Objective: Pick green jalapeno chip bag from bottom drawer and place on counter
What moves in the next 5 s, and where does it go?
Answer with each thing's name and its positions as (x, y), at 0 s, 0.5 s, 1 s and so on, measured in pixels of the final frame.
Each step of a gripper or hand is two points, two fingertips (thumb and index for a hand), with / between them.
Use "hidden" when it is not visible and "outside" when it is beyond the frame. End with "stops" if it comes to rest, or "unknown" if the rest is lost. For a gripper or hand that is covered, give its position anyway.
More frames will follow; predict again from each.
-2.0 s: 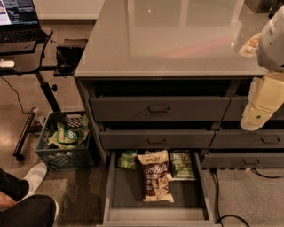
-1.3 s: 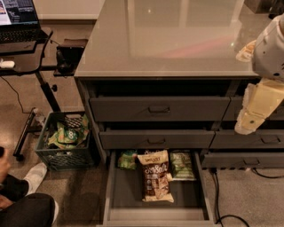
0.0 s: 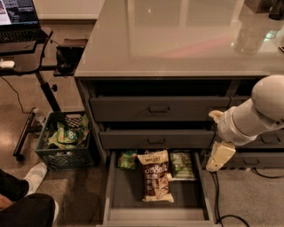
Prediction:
robot gripper: (210, 169)/(210, 114) (204, 173)/(206, 119) (196, 179)/(200, 130) (187, 185)/(191, 144) (182, 187)/(189, 150) (180, 186)/(190, 151) (178, 183)/(193, 154) (178, 182)/(194, 156) (178, 181)/(196, 157) (178, 181)/(196, 158) (178, 180)/(196, 159)
human hand on the left: outside (10, 159)/(17, 152) outside outside outside (10, 149)/(19, 140) (16, 154)/(27, 144) (17, 155)/(29, 145) outside outside outside

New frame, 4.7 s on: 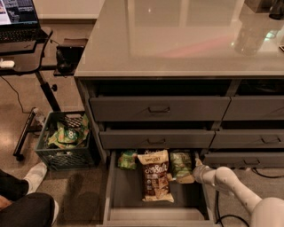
robot gripper: (177, 180)/(197, 159) (179, 179)/(196, 159) (179, 178)/(195, 159) (178, 177)/(193, 159) (179, 176)/(196, 155) (177, 176)/(194, 156) (175, 176)/(192, 157) (175, 176)/(190, 159) (173, 177)/(189, 160) stops

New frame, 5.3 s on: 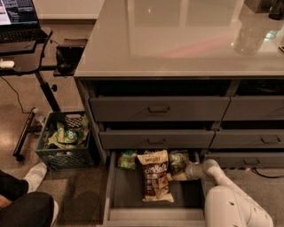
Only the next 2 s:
green jalapeno chip bag: (180, 164) (180, 164) (180, 166) (183, 167) (190, 165)
robot gripper: (173, 177)/(186, 161) (174, 176)/(184, 163) (175, 177)/(182, 166) (177, 177)/(185, 167) (186, 173)/(189, 166)

